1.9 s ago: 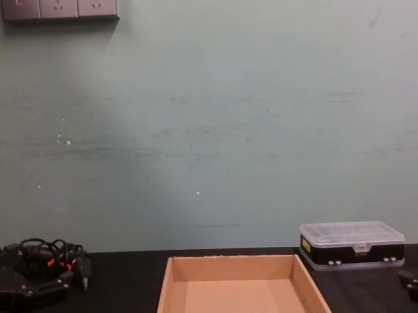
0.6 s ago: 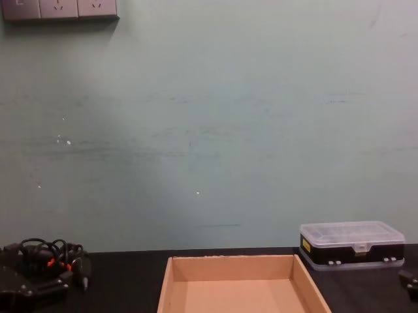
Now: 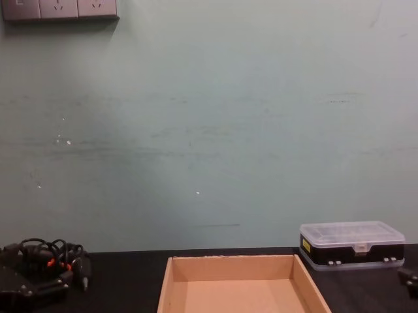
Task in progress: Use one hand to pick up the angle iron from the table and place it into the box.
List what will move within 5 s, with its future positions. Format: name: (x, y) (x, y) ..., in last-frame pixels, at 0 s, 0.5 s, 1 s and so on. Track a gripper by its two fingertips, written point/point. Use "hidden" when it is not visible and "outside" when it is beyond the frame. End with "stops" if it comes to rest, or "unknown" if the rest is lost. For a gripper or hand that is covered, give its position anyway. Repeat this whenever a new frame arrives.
robot's right gripper: (403, 275)/outside (417, 278)/outside outside outside outside outside outside outside outside outside outside

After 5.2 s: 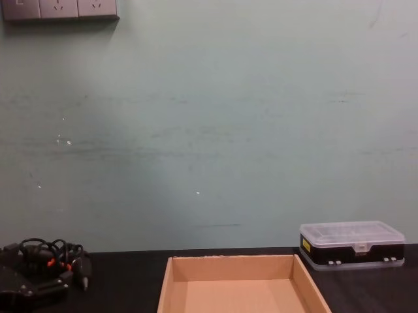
silver metal angle bracket: hidden hidden (328, 274) (296, 256) (274, 260) (260, 271) (262, 285) (262, 295) (263, 301) stops
robot's right gripper: outside outside (358, 283)/(359, 277) (301, 245)/(303, 240) (279, 248)/(282, 245) (261, 263)/(264, 260) (264, 278)/(266, 275) (259, 280)/(267, 270) (252, 288)/(272, 263) (251, 284)/(277, 251) (270, 273)/(295, 235)

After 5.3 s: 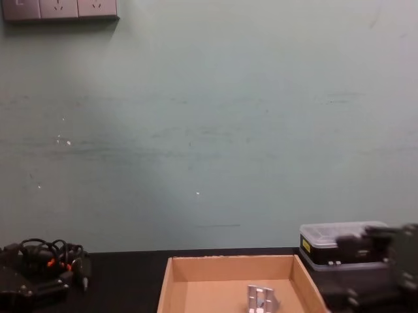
robot's right gripper: (325, 298)/(340, 247) outside outside outside outside outside outside outside outside outside/(293, 294) (238, 272)/(246, 257)

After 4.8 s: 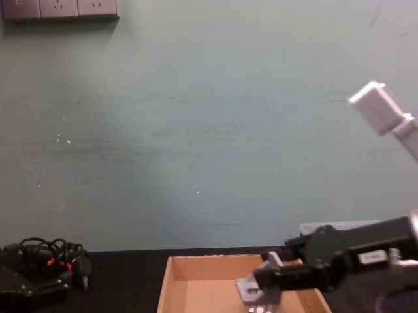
silver metal angle bracket: (263, 282) (233, 279) (227, 286) (232, 297) (235, 304) stops
robot's right gripper: (258, 277)/(264, 260) (227, 273)/(236, 260) (220, 280)/(230, 267) (218, 282)/(231, 266) (213, 289)/(236, 260) (214, 288)/(237, 258) (220, 290)/(244, 257) outside/(271, 278) outside outside outside

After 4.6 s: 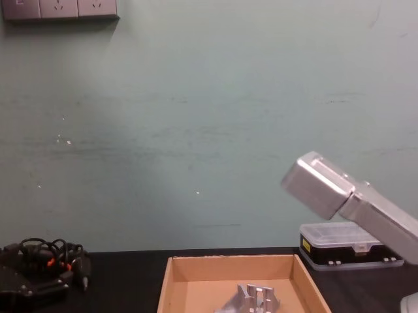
silver metal angle bracket: hidden hidden hidden hidden hidden hidden (265, 291) (275, 268) (276, 255) (276, 260) (280, 271)
robot's right gripper: outside outside outside outside outside outside (271, 273)/(275, 269) (285, 239)/(288, 237) (282, 238)/(285, 236) (279, 245)/(283, 242) (285, 254)/(288, 252)

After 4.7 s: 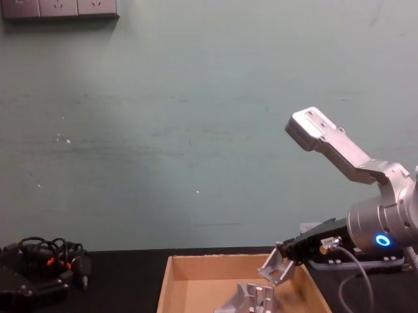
silver metal angle bracket: (278, 265) (282, 275) (286, 284) stops
robot's right gripper: (283, 251)/(286, 248) (285, 254)/(288, 251) (280, 257)/(291, 249) (271, 263)/(298, 244) (268, 262)/(302, 237) (279, 250)/(316, 225) (312, 260)/(355, 238) (318, 289)/(362, 268) stops

